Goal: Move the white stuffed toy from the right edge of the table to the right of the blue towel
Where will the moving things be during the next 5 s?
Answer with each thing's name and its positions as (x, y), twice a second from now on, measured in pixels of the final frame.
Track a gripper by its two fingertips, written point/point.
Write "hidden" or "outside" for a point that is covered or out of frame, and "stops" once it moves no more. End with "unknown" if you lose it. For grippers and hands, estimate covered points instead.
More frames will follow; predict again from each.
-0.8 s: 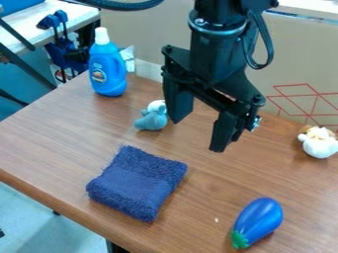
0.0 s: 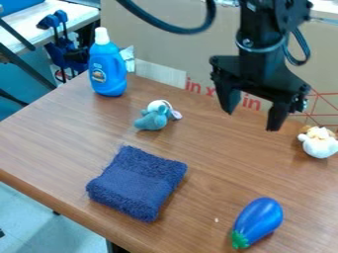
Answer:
white stuffed toy: (318, 142) (318, 142) (318, 142) (318, 142) (318, 141) (315, 140) (312, 142) (302, 131) (304, 116) (268, 139) (239, 152)
black robot gripper: (229, 114)/(272, 130) (251, 122)/(293, 133) (272, 130)/(314, 137) (287, 141)/(327, 145) (289, 148)/(328, 150) (285, 149)/(320, 148) (292, 155)/(312, 155) (285, 147)/(293, 147) (280, 136)/(288, 136) (245, 157)/(252, 157) (218, 168)/(224, 169)

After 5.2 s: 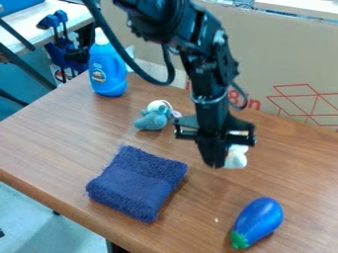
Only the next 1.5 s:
white stuffed toy: (232, 151) (240, 154) (248, 156) (255, 158)
black robot gripper: (212, 167)/(218, 167) (210, 161)/(228, 162) (208, 155)/(238, 157) (206, 150)/(246, 152)

